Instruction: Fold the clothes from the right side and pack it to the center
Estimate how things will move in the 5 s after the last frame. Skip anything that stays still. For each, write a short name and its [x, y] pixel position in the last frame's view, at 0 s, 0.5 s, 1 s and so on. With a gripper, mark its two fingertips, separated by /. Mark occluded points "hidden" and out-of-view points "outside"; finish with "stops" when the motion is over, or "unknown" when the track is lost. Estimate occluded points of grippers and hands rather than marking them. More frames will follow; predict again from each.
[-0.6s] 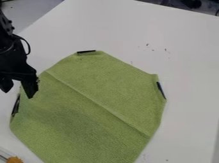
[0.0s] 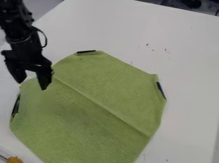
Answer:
green cloth: [88, 109] [88, 109] [88, 109] [88, 109] [88, 109] [88, 109] [90, 109] [91, 108] [87, 109] [80, 111] [75, 111]
black robot gripper: [20, 83]/[43, 90] [65, 77]/[89, 84] [110, 71]/[136, 79] [127, 72]/[153, 79] [142, 77]/[169, 83] [152, 86]/[177, 92] [156, 93]/[168, 96] [156, 91]/[161, 92] [131, 87]/[137, 88] [101, 89]/[110, 90] [83, 86]/[100, 88]

